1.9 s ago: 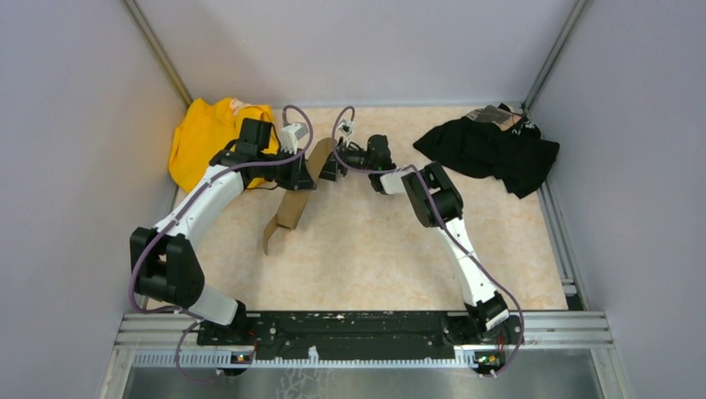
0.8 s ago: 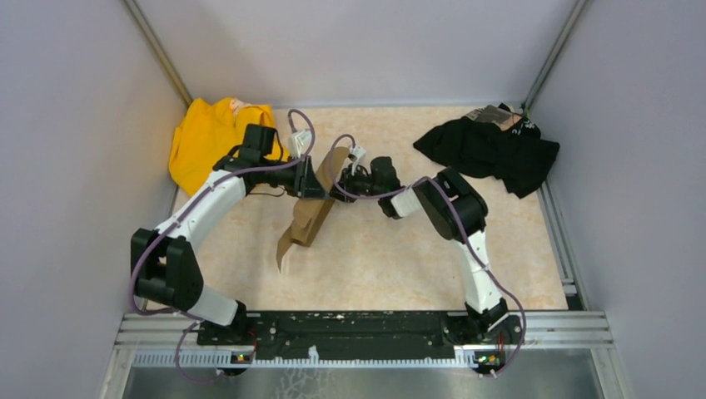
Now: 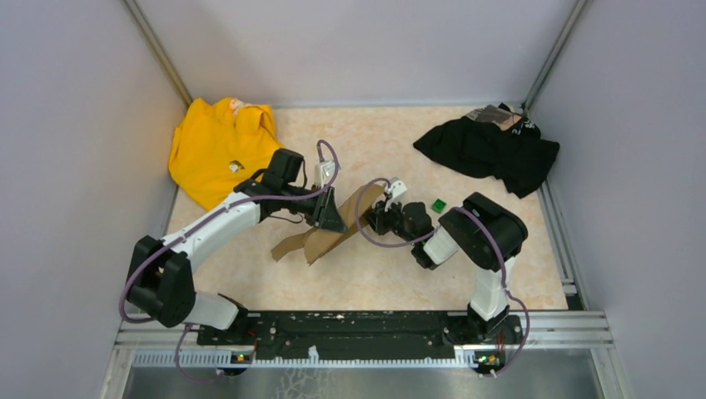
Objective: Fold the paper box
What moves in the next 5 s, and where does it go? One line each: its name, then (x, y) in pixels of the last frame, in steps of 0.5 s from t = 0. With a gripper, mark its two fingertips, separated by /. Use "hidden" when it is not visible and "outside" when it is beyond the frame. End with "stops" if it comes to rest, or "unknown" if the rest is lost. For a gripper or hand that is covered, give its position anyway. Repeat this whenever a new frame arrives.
brown cardboard box: (332, 225) (334, 224) (333, 224) (331, 217) (326, 218) (339, 239) (345, 254) (342, 249) stops
robot's left gripper: (345, 228)/(347, 229) (346, 228)/(348, 229) (346, 227)/(348, 228) (346, 223)/(350, 224) (334, 187)/(339, 187) (330, 194)/(337, 193) (315, 193)/(324, 195) (314, 199)/(323, 201) (305, 203)/(316, 204) (298, 205)/(311, 204) (298, 204)/(311, 203)
robot's right gripper: (362, 213)/(364, 211) (360, 208)/(364, 205) (356, 210)/(360, 206) (359, 205)/(361, 204) (361, 203)/(362, 203) (380, 233)/(381, 233) (387, 248)/(389, 247) (385, 250)/(387, 249) (390, 239)/(391, 238) (390, 234)/(390, 233) (386, 244)/(391, 240)

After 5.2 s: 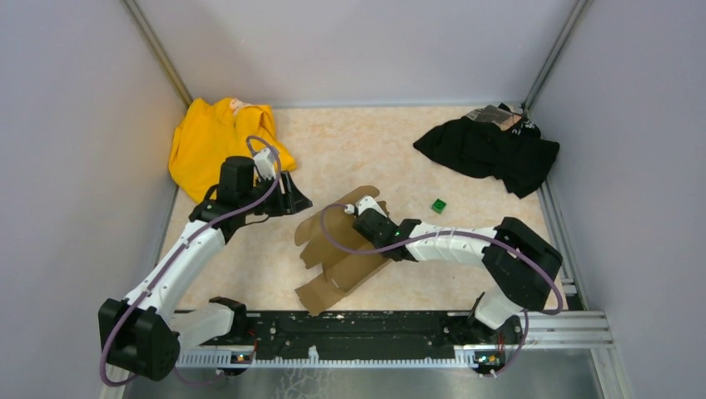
robot's left gripper: (298, 204)/(311, 203) (297, 204)/(310, 203) (297, 206)/(310, 205) (298, 206)/(310, 206) (298, 207)/(310, 206) (298, 206)/(310, 205) (285, 205)/(308, 202) (270, 202)/(295, 196) (267, 201)/(293, 195) (265, 198)/(291, 191) (264, 196)/(290, 189)
robot's right gripper: (386, 243)/(392, 238) (379, 231)/(385, 227) (381, 236)/(386, 233) (377, 231)/(382, 229) (380, 234)/(385, 231) (380, 234)/(388, 229) (388, 251)/(394, 247) (390, 252)/(395, 249) (388, 250)/(392, 248) (385, 244)/(394, 239) (383, 239)/(387, 237)

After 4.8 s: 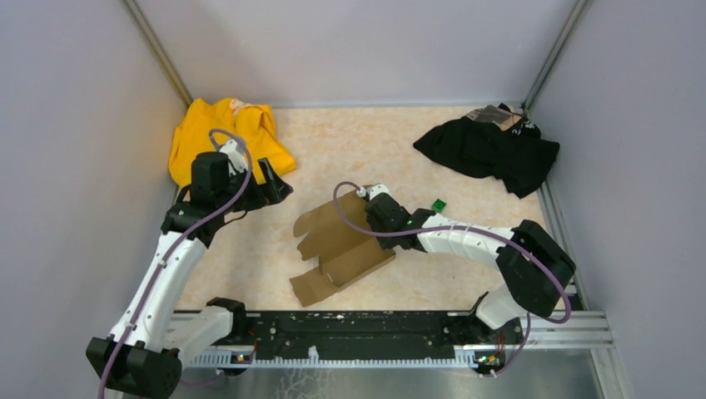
brown cardboard box: (340, 242) (344, 239) (350, 234) (357, 228) stops
robot's left gripper: (264, 195)/(290, 188) (263, 200)/(289, 192) (277, 221)/(299, 212) (285, 241)/(295, 233) (290, 256)/(299, 248) (290, 267)/(299, 258) (286, 265)/(294, 257) (288, 259)/(300, 254) (299, 260)/(311, 254) (306, 260)/(317, 254) (311, 260)/(321, 255)
robot's right gripper: (382, 239)/(389, 235) (388, 243)/(390, 242) (408, 235)/(409, 234) (410, 235)/(411, 235) (407, 236)/(407, 235) (402, 234)/(403, 234) (401, 233)/(402, 233) (400, 232)/(401, 231) (399, 235)/(400, 235) stops

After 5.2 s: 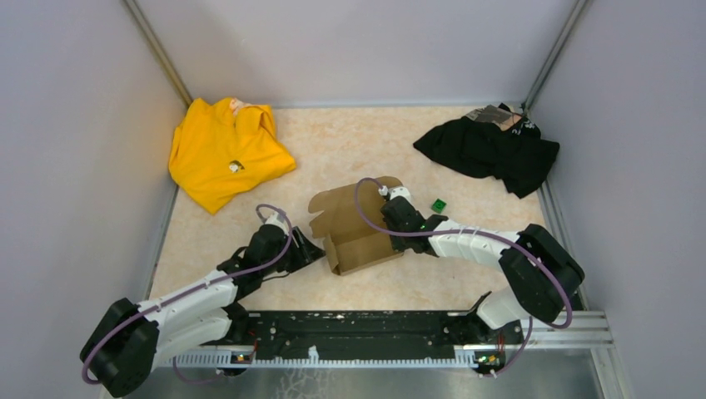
robot's left gripper: (315, 258)/(325, 252) (318, 258)/(328, 253) (322, 256)/(332, 251) (328, 255)/(340, 251) (332, 257)/(346, 254) (331, 254)/(340, 253) (329, 251)/(334, 251) (330, 248)/(330, 248) (326, 242)/(326, 242) (324, 241)/(326, 241) (319, 245)/(325, 246)
robot's right gripper: (397, 239)/(398, 239) (397, 239)/(398, 239) (397, 239)/(398, 239) (397, 238)/(398, 238) (397, 238)/(398, 237) (397, 238)/(397, 238) (395, 239)/(396, 239) (396, 242)/(397, 241) (389, 238)/(408, 233) (394, 232)/(417, 226) (394, 234)/(417, 227)

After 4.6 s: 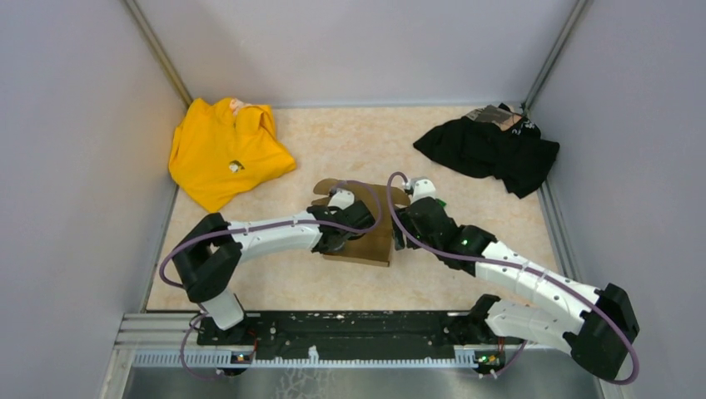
brown cardboard box: (360, 222) (358, 222) (357, 223) (357, 222) (357, 221) (356, 222) (348, 225) stops
robot's left gripper: (324, 241)/(326, 241) (319, 245)/(325, 246) (316, 243)/(327, 246) (317, 238)/(326, 240) (324, 237)/(324, 237) (322, 240)/(322, 240) (308, 242)/(319, 243) (310, 248)/(318, 249) (312, 227)/(332, 229) (297, 211)/(329, 212) (296, 231)/(326, 230)
robot's right gripper: (394, 233)/(417, 226) (394, 234)/(417, 227) (394, 235)/(417, 227) (393, 237)/(416, 229) (394, 239)/(416, 230) (396, 237)/(418, 227) (398, 236)/(419, 225) (400, 234)/(420, 224) (395, 220)/(418, 211) (420, 180)/(447, 180) (429, 196)/(456, 199)

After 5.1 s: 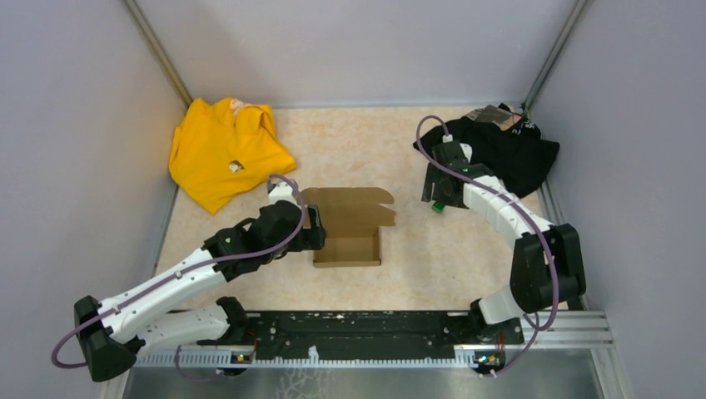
small green block: (438, 206) (438, 206) (438, 206) hidden hidden hidden hidden hidden (354, 254) stops
robot's left gripper: (294, 233)/(325, 232) (289, 235)/(320, 234) (286, 238)/(316, 237) (284, 239)/(315, 238) (278, 239)/(309, 237) (269, 236)/(301, 231) (268, 241)/(299, 236) (270, 243)/(301, 238) (274, 215)/(307, 217) (271, 201)/(301, 205) (280, 202)/(308, 209)
robot's right gripper: (430, 199)/(455, 203) (431, 203)/(449, 209) (432, 205)/(447, 210) (437, 207)/(446, 211) (426, 205)/(435, 207) (389, 245)/(399, 242) (350, 240)/(360, 237) (340, 249)/(364, 239) (367, 221)/(391, 206) (386, 215)/(407, 201) (389, 210)/(404, 198)

